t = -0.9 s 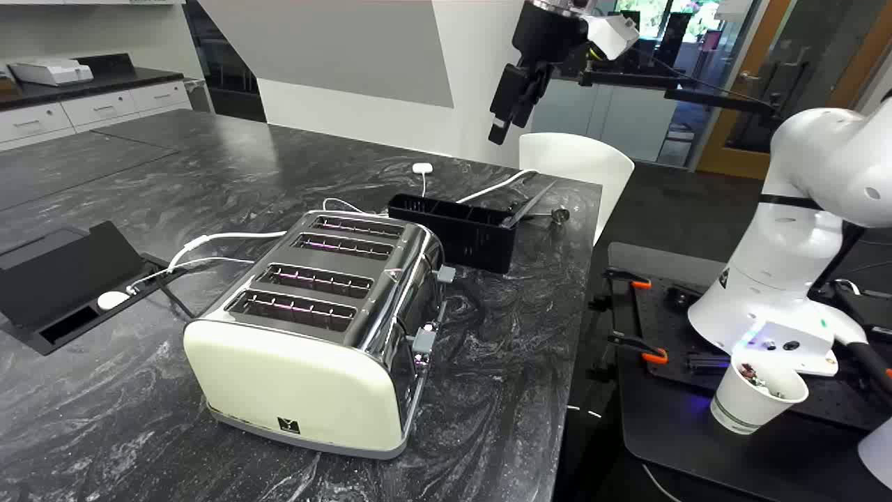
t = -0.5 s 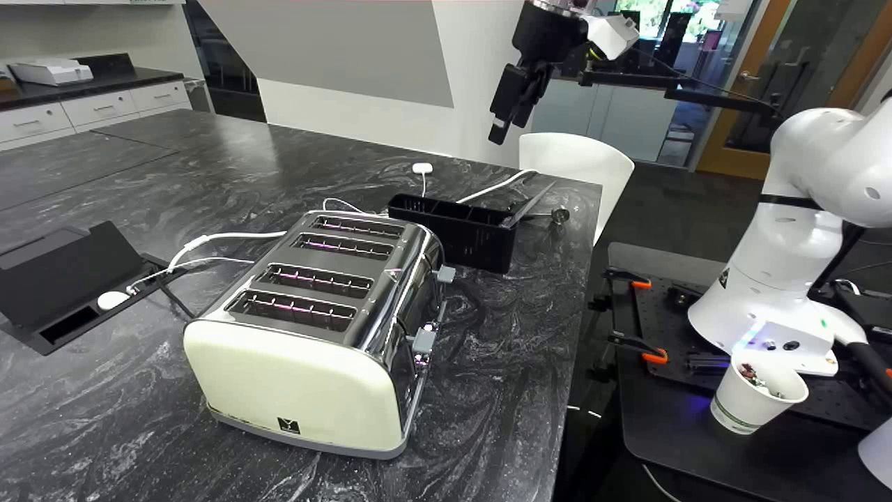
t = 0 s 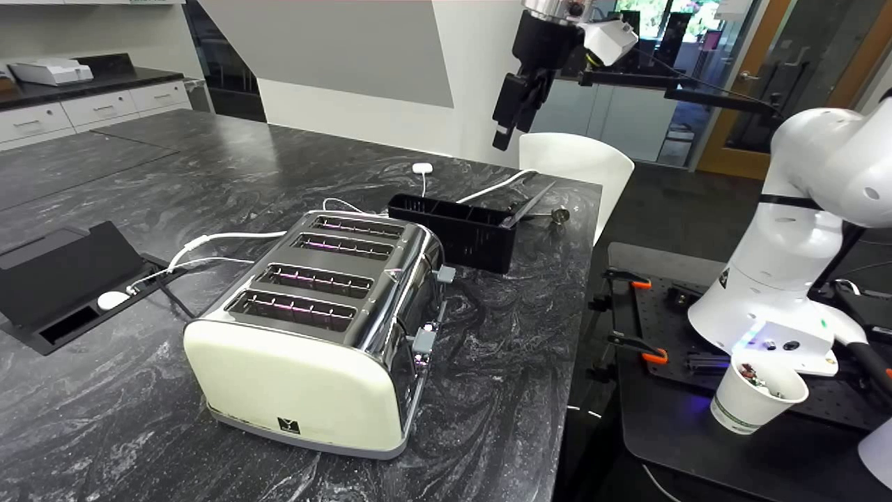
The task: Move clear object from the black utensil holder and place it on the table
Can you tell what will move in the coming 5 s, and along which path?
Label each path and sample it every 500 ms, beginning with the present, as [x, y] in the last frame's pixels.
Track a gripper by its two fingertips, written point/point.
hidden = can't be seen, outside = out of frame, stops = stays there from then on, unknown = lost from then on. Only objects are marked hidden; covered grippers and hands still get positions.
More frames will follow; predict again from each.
clear plastic spatula: [517, 215] [517, 215] [517, 215] [517, 215] [517, 215] [511, 209] [505, 203] [506, 175] [512, 133] [527, 117] [521, 124]
gripper: [519, 130]/[499, 147] [530, 141]/[500, 152] [552, 160]/[513, 164] [566, 186]/[523, 180] [551, 193]/[507, 175] [531, 194]/[504, 178] [515, 187]/[511, 185] [517, 168]/[516, 167] [536, 112]/[535, 111] [552, 97]/[551, 96] [546, 115]/[545, 115]

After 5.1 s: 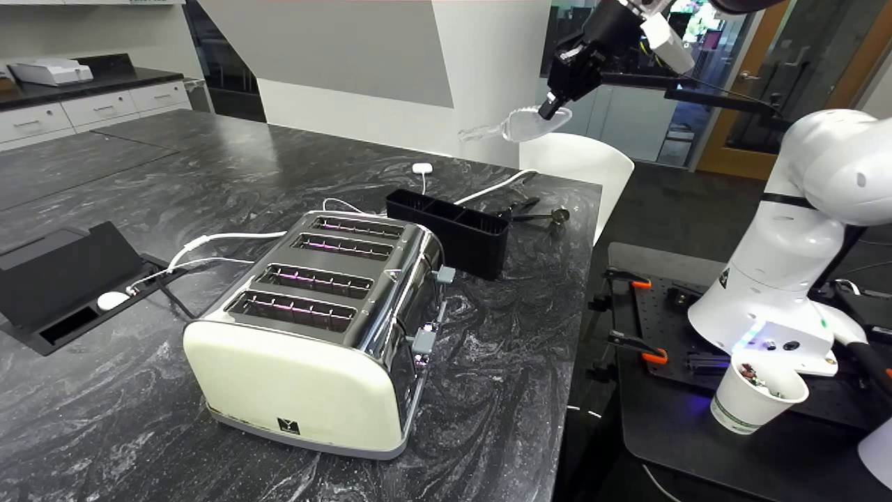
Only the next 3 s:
clear plastic spatula: [520, 125] [494, 142] [484, 174] [486, 204] [482, 220] stops
gripper: [543, 115]/[542, 115] [513, 130]/[513, 130] [507, 167]/[506, 168] [511, 200]/[510, 201] [510, 213]/[502, 218] [510, 193]/[491, 204] [534, 150]/[517, 160]

